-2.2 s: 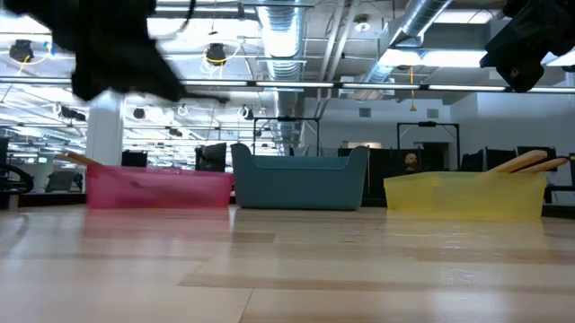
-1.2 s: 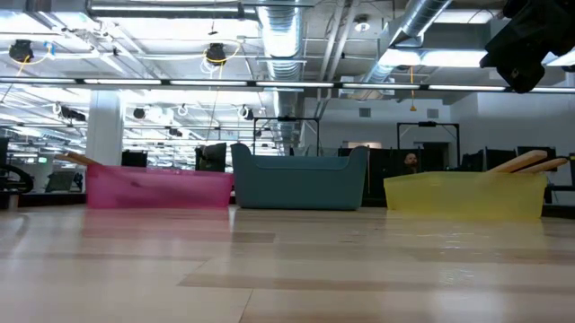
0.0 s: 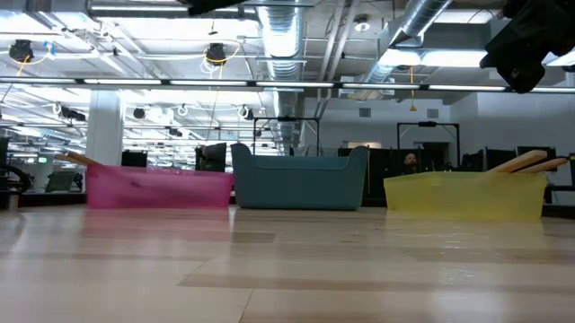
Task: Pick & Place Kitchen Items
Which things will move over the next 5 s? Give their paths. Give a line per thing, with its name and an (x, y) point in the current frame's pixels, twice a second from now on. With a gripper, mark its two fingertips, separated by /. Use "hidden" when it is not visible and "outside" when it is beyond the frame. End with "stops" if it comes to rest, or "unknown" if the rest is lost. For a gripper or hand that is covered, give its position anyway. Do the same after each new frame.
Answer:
dark thin utensil: hidden (245, 66) (259, 121) (267, 143) (273, 154) hidden hidden hidden hidden hidden hidden
robot's left gripper: outside/(226, 0) (252, 59)/(254, 59) (260, 120)/(261, 120) (276, 140)/(277, 140) (274, 150)/(275, 151) (277, 160)/(278, 160) (275, 162)/(277, 162) (274, 176)/(276, 176) (275, 173)/(278, 173) (280, 101)/(287, 96) outside
robot's right gripper: (484, 51)/(478, 65) (484, 51)/(478, 65) (479, 55)/(474, 68) (479, 55)/(475, 68) (478, 56)/(474, 68) (478, 56)/(473, 68) (478, 56)/(473, 68) stops

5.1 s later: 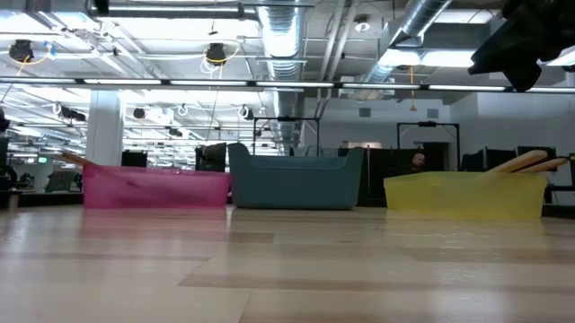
robot's left gripper: outside (164, 35)/(164, 35) (170, 76)/(170, 76) (168, 84)/(168, 84) (163, 72)/(163, 72) (157, 61)/(157, 61) (157, 64)/(157, 64) (159, 77)/(159, 77) (160, 80)/(160, 80) (157, 44)/(157, 44) (157, 42)/(157, 42)
robot's right gripper: (471, 60)/(469, 71) (469, 62)/(467, 72) (462, 66)/(465, 74) (457, 48)/(458, 51) (469, 24)/(469, 24) (442, 64)/(442, 64) (438, 82)/(438, 82) (438, 82)/(438, 85) stops

